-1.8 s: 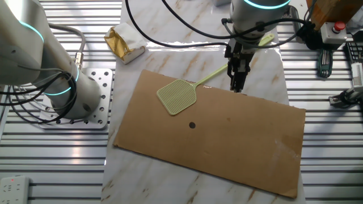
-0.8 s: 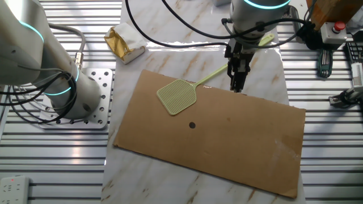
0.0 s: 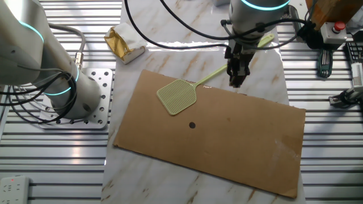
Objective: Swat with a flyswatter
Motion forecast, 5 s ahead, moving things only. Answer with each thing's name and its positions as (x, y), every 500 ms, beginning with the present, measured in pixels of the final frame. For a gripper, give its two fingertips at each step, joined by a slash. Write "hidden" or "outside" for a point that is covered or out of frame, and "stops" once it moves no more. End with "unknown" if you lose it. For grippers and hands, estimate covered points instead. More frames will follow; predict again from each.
gripper: (230, 65)/(233, 84) (231, 72)/(232, 78) (231, 74)/(231, 74) (230, 74)/(230, 74) (232, 72)/(232, 72) (239, 49)/(239, 49) (236, 41)/(236, 41) (232, 47)/(232, 47) (231, 52)/(231, 52) stops

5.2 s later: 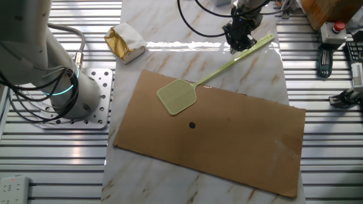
gripper: (233, 54)/(233, 54) (233, 55)/(233, 55) (234, 55)/(234, 55) (235, 55)/(235, 55) (238, 56)/(238, 56) (238, 57)/(238, 57) (237, 56)/(240, 57) (234, 55)/(242, 60) (233, 56)/(241, 62) (234, 57)/(240, 62) (236, 59)/(238, 60)

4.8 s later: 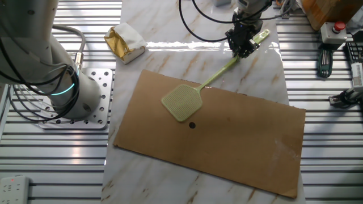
green flyswatter: (215, 76) (215, 76) (218, 74) (221, 74) (224, 90) (226, 100) (226, 103) (229, 107) (233, 108) (235, 108) (236, 109)
gripper: (236, 59)/(238, 60) (237, 58)/(239, 60) (239, 51)/(241, 52) (246, 59)/(248, 61) (249, 79)/(250, 82) (250, 92)/(251, 95) (248, 101)/(248, 104) (251, 107)/(251, 110) (257, 106)/(257, 109) stops

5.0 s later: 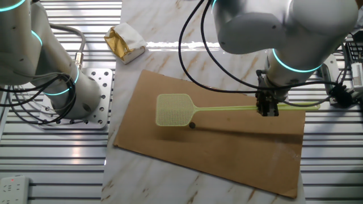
green flyswatter: (236, 109) (236, 109) (237, 109) (237, 109) (237, 109) (236, 112) (237, 117) (239, 118) (242, 120) stops
gripper: (259, 107)/(260, 110) (259, 107)/(260, 110) (259, 107)/(260, 110) (259, 107)/(259, 110) (260, 107)/(260, 110) (261, 110)/(261, 113) (261, 112)/(261, 115) (262, 115)/(263, 117) (266, 116)/(267, 118) (269, 117)/(270, 119) (269, 116)/(270, 119)

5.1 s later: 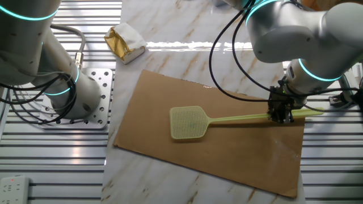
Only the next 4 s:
gripper: (270, 115)/(270, 118) (270, 115)/(271, 117) (270, 115)/(271, 118) (270, 113)/(272, 119) (268, 108)/(273, 124) (268, 101)/(271, 118) (254, 89)/(255, 106) (248, 93)/(248, 104) (246, 93)/(247, 104)

